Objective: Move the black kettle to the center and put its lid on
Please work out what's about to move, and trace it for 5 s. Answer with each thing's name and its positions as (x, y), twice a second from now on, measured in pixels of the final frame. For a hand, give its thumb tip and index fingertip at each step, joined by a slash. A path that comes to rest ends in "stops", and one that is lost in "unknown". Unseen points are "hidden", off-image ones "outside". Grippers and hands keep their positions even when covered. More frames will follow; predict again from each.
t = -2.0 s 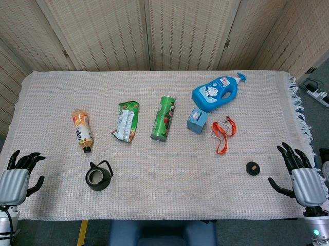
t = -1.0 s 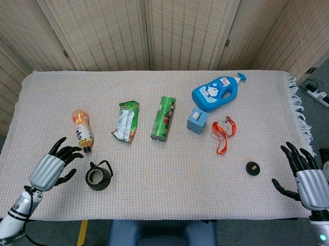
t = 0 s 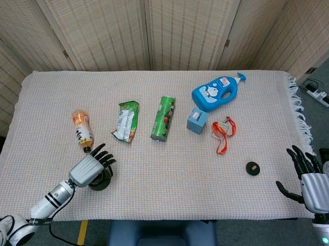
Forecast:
black kettle: (99, 176) (98, 178) (101, 178) (120, 171) (136, 176) (158, 175) (175, 170) (186, 170) stops
left robot hand: (104, 174)/(116, 161) (105, 173)/(114, 166) (107, 171)/(116, 165) (111, 167)/(119, 160) (139, 168)/(148, 162) (165, 168)/(174, 163) (186, 164)/(194, 159) (193, 163)/(202, 157) (191, 165)/(199, 158) (192, 162)/(202, 148) (183, 159)/(191, 145)
right robot hand: (277, 182)/(287, 149) (276, 181)/(286, 149) (277, 181)/(287, 149) (278, 181)/(289, 149) (280, 183)/(292, 151) (283, 183)/(295, 151) (285, 181)/(298, 150) stops

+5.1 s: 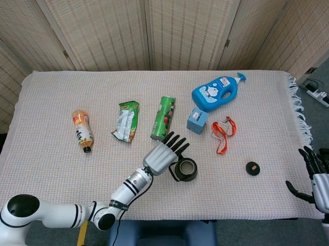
round black kettle lid: (252, 168) (252, 168) (252, 168) (252, 168) (252, 168) (252, 168) (252, 168) (252, 169) (245, 167) (227, 162) (195, 162)
left robot hand: (181, 158)/(189, 144) (128, 147)/(139, 125) (83, 152)/(86, 128) (58, 164)/(62, 141) (58, 166)/(61, 144) (58, 167)/(61, 144) (59, 167)/(61, 144) (58, 167)/(60, 144) (57, 166)/(59, 144) (56, 166)/(57, 144) (53, 167)/(54, 145)
right robot hand: (287, 181)/(299, 149) (274, 180)/(281, 147) (260, 182)/(259, 149) (251, 181)/(246, 152) (250, 178)/(246, 153) (251, 178)/(247, 157) (251, 177)/(249, 159) (251, 177)/(249, 160) (244, 175)/(242, 159) (226, 171)/(222, 154) (195, 171)/(188, 154)

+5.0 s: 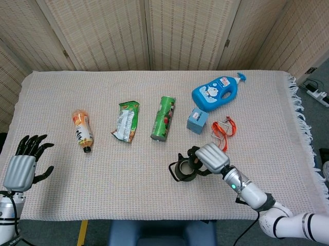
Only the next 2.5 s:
round black kettle lid: (195, 162) (188, 167) stops
left robot hand: (53, 167)/(54, 145) (53, 167)/(54, 145) (54, 167)/(55, 145) (54, 167)/(55, 146) (52, 168)/(54, 145) (46, 167)/(47, 144)
right robot hand: (196, 171)/(189, 153) (190, 175)/(181, 158) (189, 177)/(180, 159) (190, 180)/(180, 161) (194, 181)/(186, 160) (217, 169)/(209, 146)

